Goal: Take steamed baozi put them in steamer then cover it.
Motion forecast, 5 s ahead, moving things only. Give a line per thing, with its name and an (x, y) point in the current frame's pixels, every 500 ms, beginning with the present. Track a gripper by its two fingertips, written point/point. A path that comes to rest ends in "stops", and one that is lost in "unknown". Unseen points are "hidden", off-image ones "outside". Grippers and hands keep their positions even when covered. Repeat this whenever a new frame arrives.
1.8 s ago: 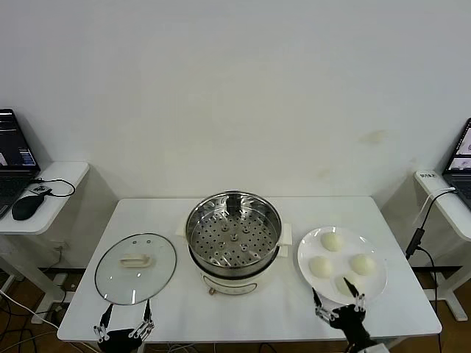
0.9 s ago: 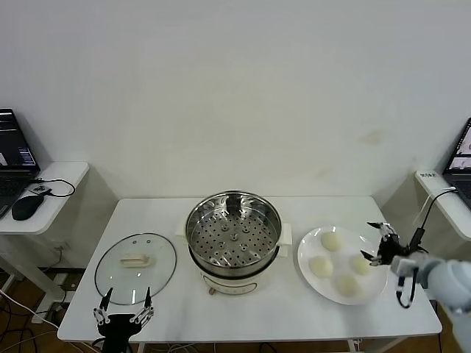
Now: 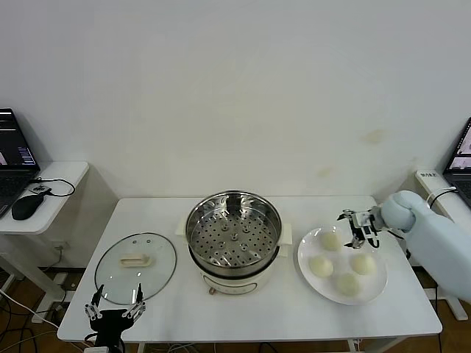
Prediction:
white baozi: (332, 241) (332, 241) (332, 239) (333, 236) (320, 226) (285, 204) (255, 188) (245, 199) (234, 210) (230, 214) (230, 214)
robot's left gripper: (103, 286)/(139, 285) (101, 283)/(138, 282) (100, 282)/(137, 281) (100, 282)/(137, 281) (102, 278)/(138, 277) (99, 273)/(135, 272) (91, 270)/(129, 268) (91, 270)/(128, 268) (87, 269)/(125, 266) (85, 264)/(124, 262) (87, 263)/(126, 262)
robot's right gripper: (336, 226)/(342, 250) (331, 230)/(337, 253) (330, 231)/(335, 251) (331, 232)/(336, 248) (328, 203)/(334, 221) (281, 172)/(289, 190) (234, 193)/(248, 208) (223, 207)/(240, 218) (220, 207)/(243, 220) (252, 184)/(268, 207) (311, 206)/(321, 234)

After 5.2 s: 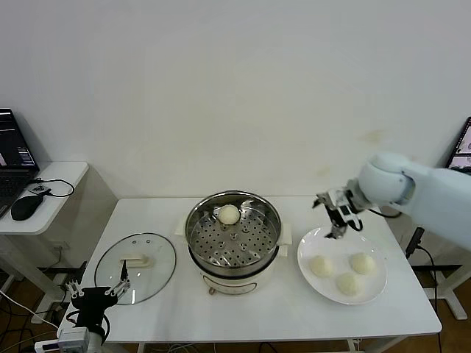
white baozi: (321, 266) (321, 266) (321, 266) (321, 266) (324, 263) (327, 241) (290, 201) (230, 209) (222, 217) (214, 225) (205, 233)
robot's left gripper: (85, 263)/(124, 262) (84, 266)/(123, 265) (83, 266)/(121, 265) (83, 266)/(121, 264) (82, 266)/(120, 264) (85, 263)/(123, 261) (82, 261)/(120, 259) (76, 258)/(115, 256) stops
robot's right gripper: (324, 219)/(333, 247) (331, 246)/(340, 273) (324, 253)/(331, 279) (319, 255)/(325, 279) (322, 255)/(327, 275) (322, 222)/(326, 242) (272, 191)/(275, 213) (224, 205)/(226, 226) (209, 220)/(210, 241) (212, 213)/(215, 240) (260, 201)/(269, 228)

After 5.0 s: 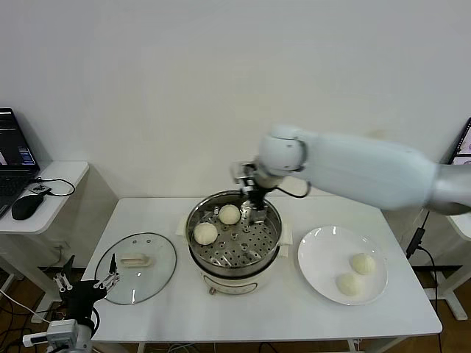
white baozi: (348, 284) (348, 284) (348, 284) (348, 284) (348, 284) (350, 283) (349, 274) (331, 233) (281, 202) (236, 221) (230, 243)
robot's left gripper: (74, 257)/(113, 255) (81, 259)/(120, 257) (82, 263)/(121, 262) (81, 264)/(120, 262) (82, 264)/(120, 262) (81, 264)/(119, 262) (80, 262)/(119, 261) (81, 259)/(120, 258) (77, 259)/(115, 258) (71, 260)/(110, 258) (68, 262)/(108, 259)
robot's right gripper: (260, 201)/(269, 228) (328, 225)/(339, 254) (352, 260)/(364, 289) (350, 269)/(360, 297) (349, 272)/(358, 298) (350, 275)/(356, 295) (349, 266)/(354, 283) (328, 212)/(332, 230) (264, 191)/(271, 209) (229, 222)/(241, 236) (223, 240)/(239, 251)

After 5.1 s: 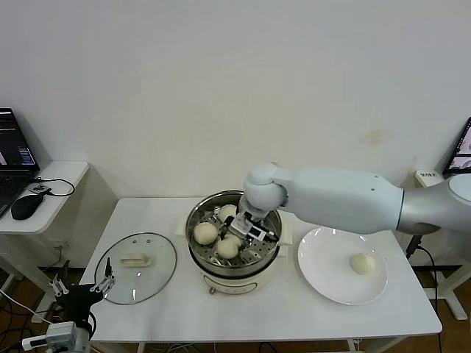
white baozi: (363, 263) (363, 263) (363, 263) (363, 263) (363, 263) (363, 263) (363, 263) (363, 262) (358, 240) (319, 209) (271, 208)
robot's left gripper: (68, 262)/(108, 259) (68, 261)/(107, 258) (67, 257)/(107, 255) (75, 256)/(114, 255) (74, 259)/(113, 258) (73, 261)/(112, 259) (74, 260)/(112, 259) (73, 262)/(112, 260) (77, 259)/(115, 258) stops
robot's right gripper: (223, 243)/(239, 253) (222, 236)/(247, 252) (258, 203)/(274, 229) (325, 211)/(334, 239) (356, 237)/(362, 264) (367, 247)/(373, 273) (363, 251)/(367, 277) (362, 254)/(365, 273) (362, 234)/(365, 253) (314, 190)/(316, 211) (265, 201)/(265, 222)

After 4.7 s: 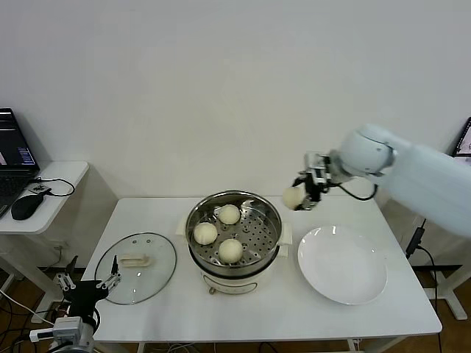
white baozi: (294, 197) (256, 215) (256, 220) (256, 225) (256, 229) stops
robot's left gripper: (77, 257)/(115, 257) (78, 258)/(116, 257) (76, 257)/(114, 256) (72, 257)/(111, 256) (72, 258)/(111, 256) (76, 261)/(115, 259) (88, 260)/(126, 260) (86, 253)/(120, 262) (111, 253)/(128, 271) (122, 250)/(130, 269) (125, 241)/(131, 260)
robot's right gripper: (289, 189)/(290, 211) (258, 209)/(258, 230) (256, 218)/(257, 239) (259, 211)/(259, 237) (263, 201)/(259, 228) (287, 197)/(274, 225) (311, 187)/(286, 209) (365, 227)/(333, 234) (388, 263)/(356, 264) (388, 278)/(355, 278) (389, 284)/(356, 283)

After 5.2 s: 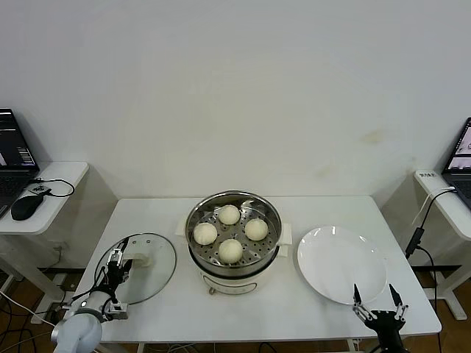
glass lid with cream handle: (135, 268) (135, 268) (122, 262) (109, 256) (125, 241) (162, 231) (200, 227) (223, 225) (231, 227) stops
robot's left gripper: (127, 238)/(132, 257) (130, 238)/(133, 250) (128, 244)/(129, 245) (108, 232)/(109, 233) (109, 209)/(110, 210) (157, 201)/(158, 203) (195, 194)/(195, 196) (222, 194)/(222, 196) (230, 197)/(230, 198) (232, 201)/(232, 202) (230, 197)/(231, 208)
robot's right gripper: (389, 285)/(356, 284) (385, 285)/(352, 284) (379, 284)/(347, 284) (370, 281)/(338, 284) (364, 281)/(332, 285) (359, 281)/(327, 286) (350, 281)/(320, 287) (346, 282)/(317, 290) stops

